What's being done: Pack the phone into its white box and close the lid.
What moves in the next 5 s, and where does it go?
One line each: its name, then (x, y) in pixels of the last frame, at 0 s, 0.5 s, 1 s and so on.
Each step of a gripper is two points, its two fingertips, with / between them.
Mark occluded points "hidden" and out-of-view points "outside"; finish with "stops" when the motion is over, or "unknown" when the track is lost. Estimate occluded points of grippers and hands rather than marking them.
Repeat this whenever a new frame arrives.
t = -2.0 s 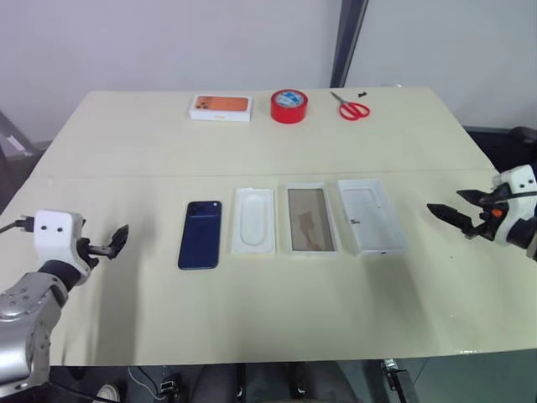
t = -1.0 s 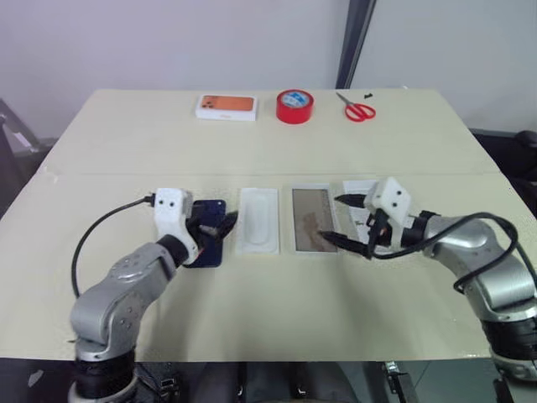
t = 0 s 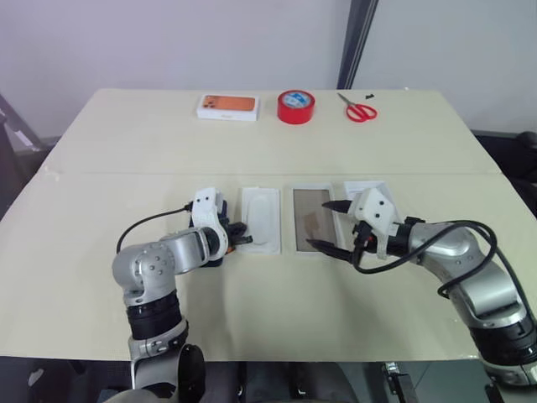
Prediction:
white moulded insert tray: (260, 221) (240, 200) (230, 183) (232, 181) (266, 213) (271, 223) stops
white box base with brown interior: (315, 219) (315, 219) (294, 230) (273, 228) (272, 228) (271, 228) (271, 227) (269, 226) stops
left gripper: (247, 226)/(243, 229) (226, 207)/(227, 215) (216, 191)/(215, 201) (218, 190)/(216, 200) (252, 217)/(249, 226) (271, 208)/(254, 221) (232, 215)/(209, 211) (217, 252)/(190, 229) (224, 254)/(196, 231) (225, 253)/(198, 230) (193, 234)/(165, 227)
right gripper: (305, 240)/(321, 205) (310, 270)/(315, 240) (289, 268)/(292, 262) (264, 274)/(265, 249) (299, 256)/(304, 226) (297, 242)/(305, 212) (280, 217)/(282, 210) (263, 214)/(264, 211) (261, 221)/(261, 217) (270, 239)/(271, 236) (249, 224)/(250, 221)

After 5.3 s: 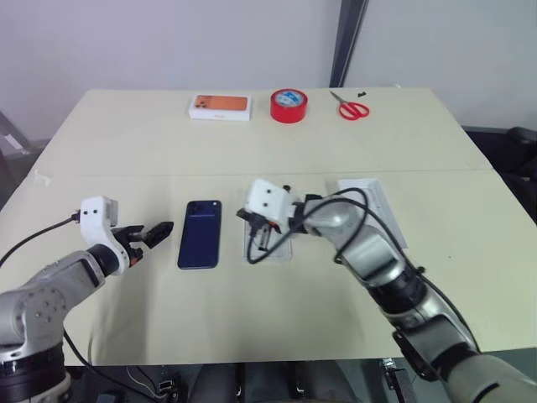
dark blue phone: (200, 234) (204, 233) (209, 232) (214, 230) (215, 228) (232, 221) (267, 218) (269, 220) stops
left gripper: (174, 222)/(145, 226) (189, 224)/(167, 232) (204, 227)/(188, 235) (220, 230)/(210, 238) (217, 229)/(211, 237) (230, 224)/(226, 230) (264, 220)/(259, 226) (278, 219)/(263, 225) (283, 218)/(264, 225) (242, 221)/(218, 215) (214, 232)/(190, 214)
right gripper: (237, 215)/(237, 212) (226, 226)/(226, 222) (224, 234)/(225, 231) (223, 243)/(223, 239) (222, 242)/(222, 238) (246, 229)/(246, 225) (287, 213)/(288, 211) (289, 216)/(290, 214) (289, 218)/(290, 215) (263, 216)/(264, 213) (249, 212)/(251, 209)

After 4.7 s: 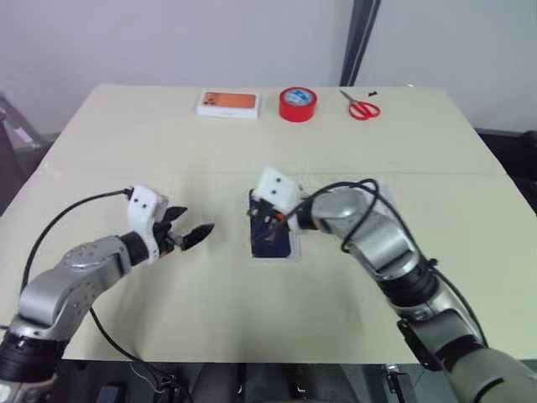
dark blue phone: (270, 223) (273, 223) (276, 223) (293, 231) (317, 240) (329, 243) (331, 243) (333, 242) (342, 243) stops
white moulded insert tray: (276, 222) (276, 223) (277, 223) (294, 231) (317, 240) (329, 243) (331, 243) (334, 242) (343, 243) stops
white box base with brown interior: (276, 225) (276, 225) (276, 225) (294, 232) (317, 241) (329, 245) (331, 244) (334, 243) (343, 245) stops
left gripper: (215, 223)/(188, 208) (215, 231)/(192, 213) (218, 228)/(198, 212) (252, 232)/(244, 224) (287, 241)/(284, 237) (300, 243)/(299, 241) (294, 237)/(292, 234) (287, 230)/(285, 228) (287, 230)/(285, 227) (293, 232)/(291, 230) (304, 238)/(302, 236)
right gripper: (247, 214)/(248, 211) (255, 210)/(257, 207) (271, 204)/(273, 201) (309, 219)/(311, 215) (332, 237)/(333, 234) (345, 243)/(347, 240) (347, 237)/(349, 234) (348, 231)/(351, 228) (359, 232)/(361, 228) (377, 242)/(380, 238) (387, 257)/(389, 253)

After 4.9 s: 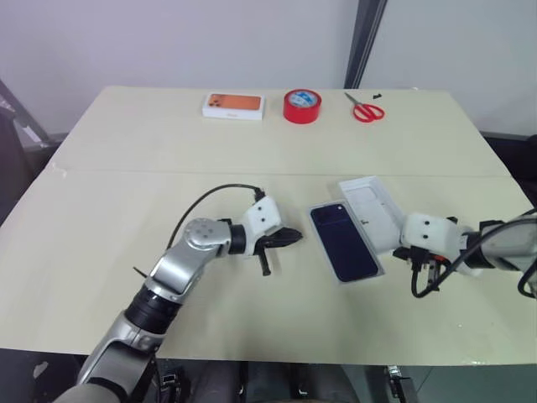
dark blue phone: (344, 242) (336, 242) (331, 241) (329, 241) (328, 241) (328, 241) (328, 241) (328, 241) (328, 241) hidden hidden
white moulded insert tray: (345, 242) (336, 242) (331, 241) (330, 241) (329, 241) (329, 241) (329, 241) (329, 241) (329, 241) hidden hidden
white box base with brown interior: (345, 243) (336, 243) (331, 242) (330, 242) (329, 242) (329, 242) (329, 242) (329, 242) (329, 242) hidden hidden
white box lid with blue phone picture: (375, 214) (376, 215) (375, 214) (373, 208) (370, 202) (288, 189) (281, 213) (302, 224) (315, 230) (327, 237) (335, 241)
left gripper: (303, 237)/(301, 234) (309, 245)/(307, 243) (290, 240)/(289, 238) (287, 231)/(286, 229) (284, 222)/(283, 220) (251, 189)/(248, 186) (269, 215)/(267, 213) (282, 209)/(281, 207) (281, 209)/(279, 207) (296, 229)/(294, 227) (306, 241)/(304, 238)
right gripper: (392, 254)/(394, 251) (367, 265)/(368, 261) (362, 249)/(368, 230) (365, 241)/(369, 230) (368, 233)/(370, 229) (289, 221)/(294, 225) (293, 215)/(297, 221) (334, 213)/(337, 213) (350, 217)/(353, 214) (354, 223)/(356, 220) (355, 227)/(357, 224)

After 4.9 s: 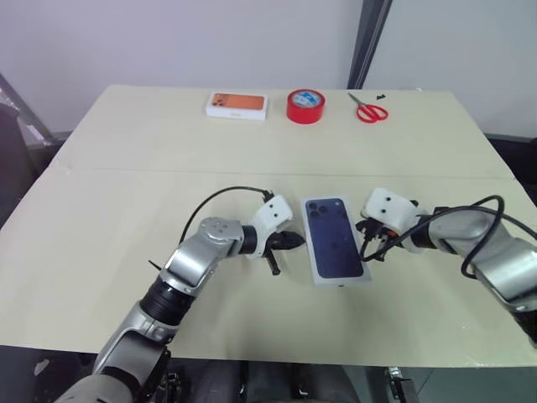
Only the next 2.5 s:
left gripper: (305, 241)/(304, 238) (307, 239)/(305, 237) (304, 229)/(302, 227) (313, 223)/(312, 220) (293, 209)/(291, 206) (224, 195)/(222, 192)
right gripper: (355, 227)/(357, 224) (357, 226)/(358, 223) (364, 228)/(366, 226) (360, 255)/(361, 252) (365, 241)/(367, 238) (394, 179)/(395, 176)

